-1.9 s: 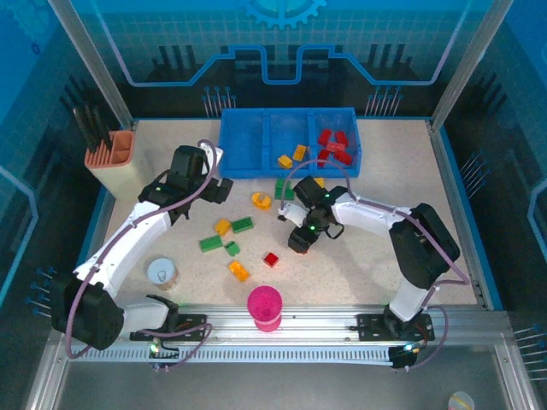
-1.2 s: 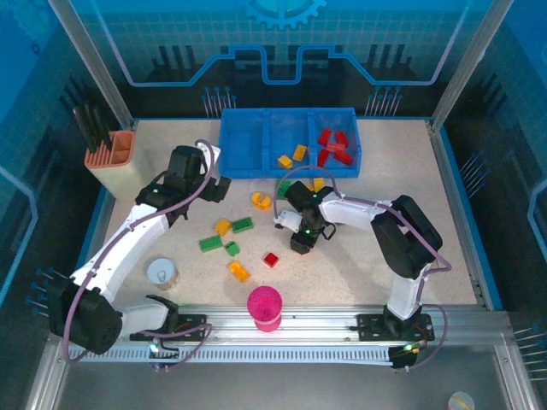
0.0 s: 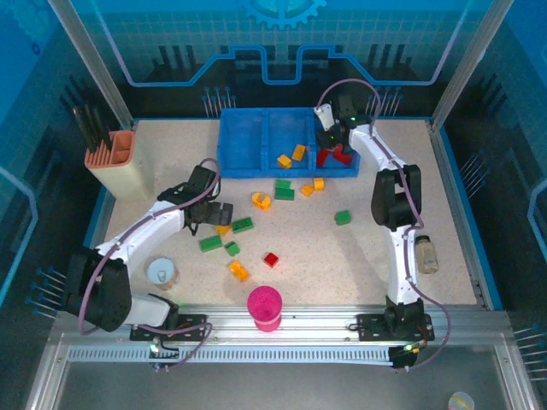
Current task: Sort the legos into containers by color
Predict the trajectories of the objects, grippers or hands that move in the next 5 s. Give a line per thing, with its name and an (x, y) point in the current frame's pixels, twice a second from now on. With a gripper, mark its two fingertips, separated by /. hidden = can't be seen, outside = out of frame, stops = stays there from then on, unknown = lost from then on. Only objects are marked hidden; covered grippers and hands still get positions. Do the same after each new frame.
red lego brick: (329, 152) (331, 165) (331, 165) (331, 165) (331, 165) (331, 165) (331, 165) (331, 165) hidden (331, 165) (331, 165)
yellow lego brick: (223, 227) (223, 227) hidden hidden hidden hidden hidden hidden hidden (296, 165) (296, 165)
robot's left gripper: (193, 209)/(224, 214) (202, 222)/(230, 228) (207, 227)/(231, 234) (217, 228)/(231, 233) (222, 223)/(231, 227) (267, 155)/(276, 159) (282, 153)/(290, 159) (282, 148)/(295, 159) (323, 170)/(332, 184) (339, 201)/(346, 217) (339, 211)/(347, 227)
robot's right gripper: (321, 142)/(329, 137) (318, 143)/(333, 136) (318, 145)/(333, 137) (318, 144)/(333, 136) (322, 148)/(339, 140) (334, 166)/(351, 160) (334, 165)/(352, 161) (333, 164)/(352, 160) (363, 147)/(385, 147) (375, 153)/(395, 156) (378, 155)/(398, 159)

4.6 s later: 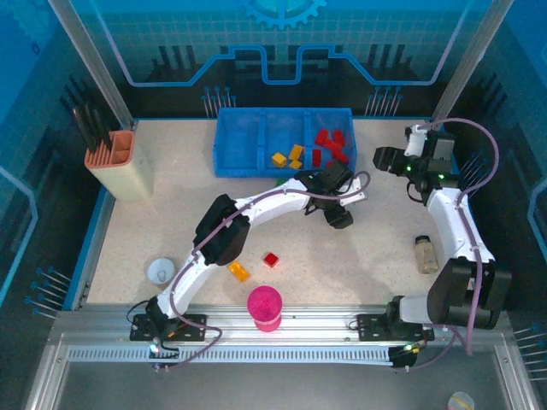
small green lego brick: hidden hidden hidden hidden (286, 135) hidden hidden (250, 157) stops
robot's left gripper: (338, 204)/(346, 221) (340, 212)/(347, 228) (343, 219)/(347, 227) (322, 201)/(327, 207) (281, 133)/(288, 139) (253, 140)/(260, 143) (246, 143)/(254, 145) (238, 150)/(252, 153) (230, 152)/(246, 158) (244, 193)/(258, 204) (243, 208)/(256, 220)
robot's right gripper: (378, 154)/(398, 157) (378, 155)/(398, 159) (378, 155)/(397, 159) (378, 155)/(398, 159) (375, 159)/(394, 163) (368, 163)/(387, 167) (361, 165)/(379, 169) (354, 163)/(373, 166) (352, 164)/(371, 167) (348, 160)/(367, 162) (347, 161)/(366, 163)

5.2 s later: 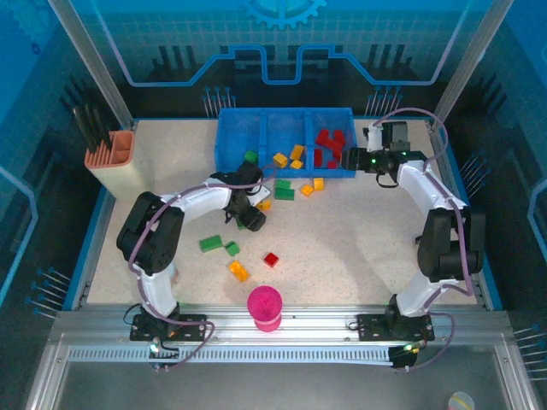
long green lego brick: (247, 221) (247, 223) (244, 223) hidden hidden (236, 165) hidden (236, 165) stops
robot's left gripper: (242, 213)/(256, 225) (244, 219)/(254, 227) (242, 218)/(249, 223) (233, 154)/(242, 158) (237, 147)/(245, 150) (233, 142)/(249, 147) (267, 162)/(287, 169) (274, 183)/(294, 189) (275, 182)/(295, 188) (276, 186)/(292, 190) (274, 190)/(286, 193)
robot's right gripper: (344, 160)/(364, 161) (342, 160)/(362, 161) (345, 152)/(367, 151) (343, 162)/(363, 162) (338, 164)/(359, 163) (335, 166)/(357, 165) (335, 169)/(356, 167) (335, 178)/(356, 175) (332, 182)/(353, 180) stops

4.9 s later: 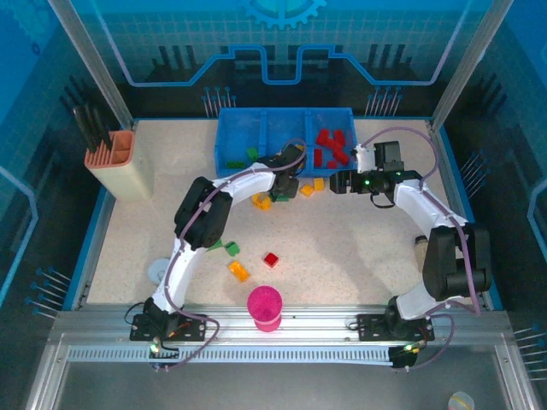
long green lego brick: (279, 196) (269, 205) stops
yellow lego brick: (319, 184) (319, 184) (319, 184) (319, 184) hidden hidden (318, 185) hidden hidden hidden (288, 157)
yellow arched lego piece: (262, 201) (250, 202) stops
robot's left gripper: (277, 187)/(289, 190) (262, 182)/(275, 186) (239, 133)/(253, 135) (233, 139)/(249, 142) (229, 135)/(251, 138) (221, 116)/(248, 120) (221, 126)/(247, 130) (210, 126)/(237, 129) (200, 135)/(231, 140) (193, 151)/(225, 153) (190, 159)/(221, 157)
robot's right gripper: (331, 182)/(352, 181) (332, 182)/(352, 181) (331, 183)/(352, 181) (319, 189)/(340, 187) (310, 186)/(331, 183) (312, 185)/(331, 185) (311, 181)/(325, 181) (317, 186)/(326, 185) (301, 168)/(309, 165) (279, 146)/(287, 141) (276, 152)/(285, 146)

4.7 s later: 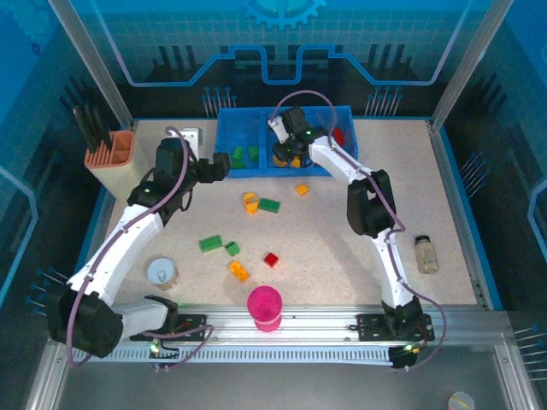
yellow arched lego piece: (250, 202) (250, 202) (250, 202) (250, 202) (251, 203) (256, 194) (264, 180) (278, 164) (284, 155) (279, 156) (279, 156)
robot's left gripper: (190, 156)/(222, 156) (193, 160)/(224, 160) (220, 183)/(249, 186) (235, 193)/(259, 192) (241, 196)/(260, 194) (244, 200)/(255, 198) (254, 183)/(266, 183) (276, 146)/(288, 147) (278, 142)/(292, 143) (270, 120)/(291, 123) (229, 101)/(255, 105)
robot's right gripper: (278, 153)/(285, 148) (276, 152)/(287, 144) (281, 157)/(294, 148) (299, 188)/(315, 180) (297, 192)/(312, 185) (296, 191)/(311, 183) (304, 198)/(320, 190) (305, 203)/(321, 195) (294, 216)/(304, 199) (275, 214)/(277, 192) (270, 221)/(270, 200)

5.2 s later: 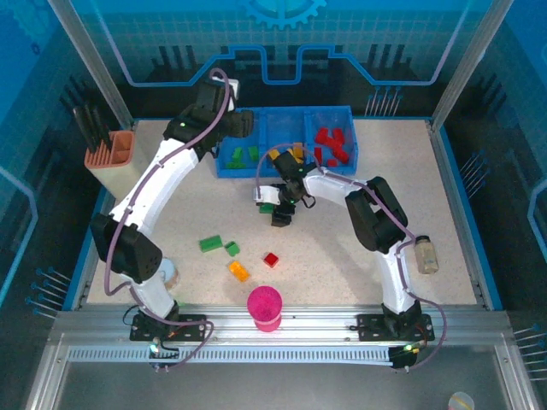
long green lego brick: (269, 208) (269, 211) hidden hidden hidden hidden (236, 134) (236, 134) (236, 134) (236, 134) hidden
robot's left gripper: (220, 115)/(245, 118) (198, 120)/(224, 121) (170, 140)/(197, 140) (168, 160)/(195, 160) (179, 213)/(203, 206) (190, 239)/(213, 228) (200, 242)/(225, 235) (200, 249)/(224, 242) (201, 250)/(221, 244) (211, 222)/(229, 218) (231, 153)/(249, 153)
robot's right gripper: (273, 223)/(272, 202) (273, 215)/(272, 209) (255, 173)/(255, 166) (239, 143)/(240, 135) (238, 152)/(240, 135) (235, 153)/(240, 122) (263, 170)/(277, 140) (278, 176)/(295, 147) (279, 182)/(295, 154) (294, 225)/(303, 199) (277, 253)/(280, 224)

